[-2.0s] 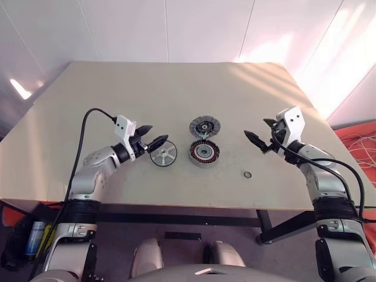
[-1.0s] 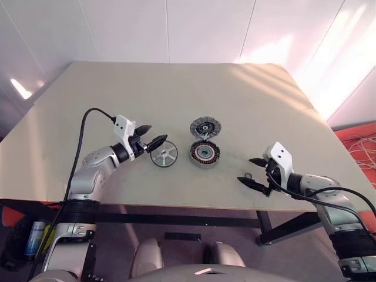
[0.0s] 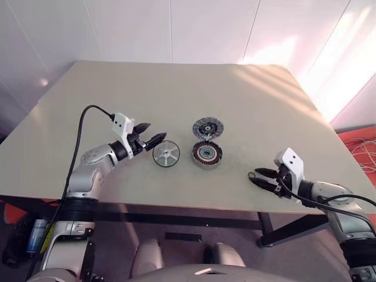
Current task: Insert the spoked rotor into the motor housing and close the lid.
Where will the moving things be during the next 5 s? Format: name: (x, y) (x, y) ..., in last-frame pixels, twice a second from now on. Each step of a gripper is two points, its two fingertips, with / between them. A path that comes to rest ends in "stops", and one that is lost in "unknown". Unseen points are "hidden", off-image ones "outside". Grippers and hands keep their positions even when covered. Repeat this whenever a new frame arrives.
small metal ring: (251, 175) (250, 169) (232, 159) (214, 149) (207, 152) (206, 152) (206, 152) (206, 152) hidden hidden hidden
left gripper: (151, 123)/(167, 133) (150, 123)/(166, 132) (146, 122)/(163, 130) (142, 121)/(159, 128) (141, 120)/(158, 127) stops
right gripper: (254, 170)/(248, 178) (251, 166)/(248, 172) (233, 156)/(230, 162) (215, 147)/(212, 152) (209, 149)/(205, 153) (204, 149)/(202, 154) (207, 142)/(200, 156) (202, 143)/(198, 150) (200, 146)/(197, 150) (201, 150)/(198, 153) (201, 150)/(199, 154)

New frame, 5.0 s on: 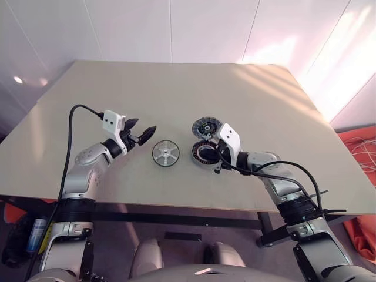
spoked rotor: (165, 153) (165, 153) (165, 153) (165, 153) (165, 153) (165, 153) (166, 153) (169, 153) (172, 150) (183, 140) (198, 140)
left gripper: (139, 119)/(156, 126) (139, 119)/(156, 126) (139, 119)/(156, 126) (138, 119)/(156, 126) (136, 122)/(154, 128) (136, 138)/(150, 138) (155, 146)/(160, 144) (166, 150)/(170, 146) (171, 155)/(174, 152) (183, 145)/(185, 142) (197, 144)/(199, 141)
right gripper: (201, 150)/(199, 154) (202, 148)/(200, 151) (204, 145)/(202, 148) (203, 142)/(200, 145) (206, 142)/(204, 145) (210, 133)/(208, 135) (211, 134)/(209, 136) (212, 133)/(209, 136) (215, 133)/(213, 135) (232, 131)/(230, 133) (248, 129)/(246, 131)

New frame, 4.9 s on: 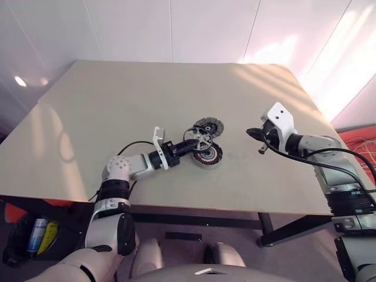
spoked rotor: (197, 140) (202, 142) (206, 145) (209, 148) (209, 151) stops
left gripper: (196, 144)/(199, 141) (200, 146)/(203, 143) (205, 148)/(208, 144) (207, 149)/(210, 145) (202, 151)/(206, 143) (181, 141)/(184, 137) (168, 136)/(172, 135) (164, 132)/(168, 131) (162, 129)/(166, 129) (163, 132)/(168, 133) (165, 135)/(173, 140)
right gripper: (248, 129)/(246, 132) (250, 128)/(248, 130) (253, 127)/(251, 128) (254, 125)/(252, 127) (255, 124)/(253, 126) (229, 131)/(227, 133) (206, 139)/(204, 141) (203, 144)/(203, 149) (211, 140)/(218, 153) (214, 150)/(223, 170) (210, 154)/(221, 175)

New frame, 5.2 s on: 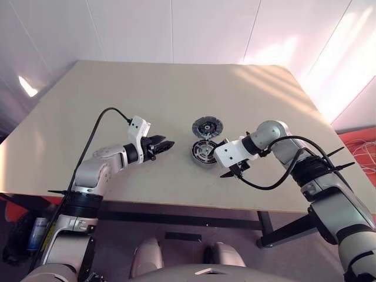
spoked rotor: (206, 152) (206, 152) (206, 152) (200, 151) (198, 151) (196, 152) (192, 151) (185, 152) stops
round motor housing: (206, 155) (206, 154) (205, 154) (200, 153) (198, 154) (195, 155) (192, 154) (185, 154) stops
hinged grey housing lid: (207, 127) (208, 127) (209, 126) (203, 130) (206, 131) (210, 136) hidden (205, 142) (204, 141) (203, 139) (198, 139)
left gripper: (166, 137)/(175, 142) (166, 138)/(176, 143) (168, 139)/(177, 143) (168, 139)/(177, 143) (167, 139)/(176, 143) (166, 139)/(175, 142) (162, 138)/(172, 142) (160, 138)/(170, 141) (160, 136)/(168, 138) (160, 134)/(166, 136) (158, 133)/(164, 134)
right gripper: (208, 155)/(220, 177) (211, 157)/(224, 175) (214, 157)/(227, 171) (210, 156)/(223, 170) (203, 158)/(212, 168) (195, 160)/(198, 165) (185, 157)/(186, 160) (175, 153)/(176, 156) (189, 144)/(189, 146) (204, 135)/(202, 137) (198, 129)/(195, 131)

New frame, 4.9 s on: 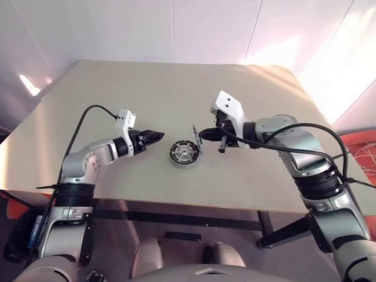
hinged grey housing lid: (197, 139) (200, 139) (200, 140) (192, 142) (186, 147) (184, 150) stops
left gripper: (160, 133)/(165, 134) (153, 133)/(158, 134) (152, 132)/(157, 133) (153, 132)/(157, 132) (148, 120)/(152, 120) (144, 112)/(148, 112) (153, 119)/(157, 118) (163, 132)/(166, 131) (160, 135)/(164, 135) (156, 140)/(161, 142) (155, 135)/(163, 142)
right gripper: (200, 133)/(198, 135) (187, 114)/(185, 117) (190, 107)/(187, 110) (192, 130)/(190, 132) (185, 138)/(182, 140) (183, 140)/(180, 142) (189, 139)/(186, 141) (184, 137)/(182, 139) (183, 142)/(180, 144) (184, 139)/(181, 141) (186, 133)/(182, 141)

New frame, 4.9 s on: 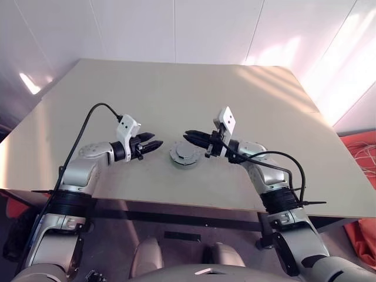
left gripper: (155, 135)/(163, 142) (155, 135)/(163, 142) (154, 135)/(162, 143) (153, 135)/(162, 142) (152, 135)/(161, 142) (153, 131)/(162, 136) (172, 139)/(177, 140) (174, 144)/(179, 144) (175, 144)/(180, 145) (172, 150)/(177, 151) (172, 151)/(177, 152)
right gripper: (185, 132)/(183, 136) (189, 141)/(180, 160) (184, 139)/(175, 157) stops

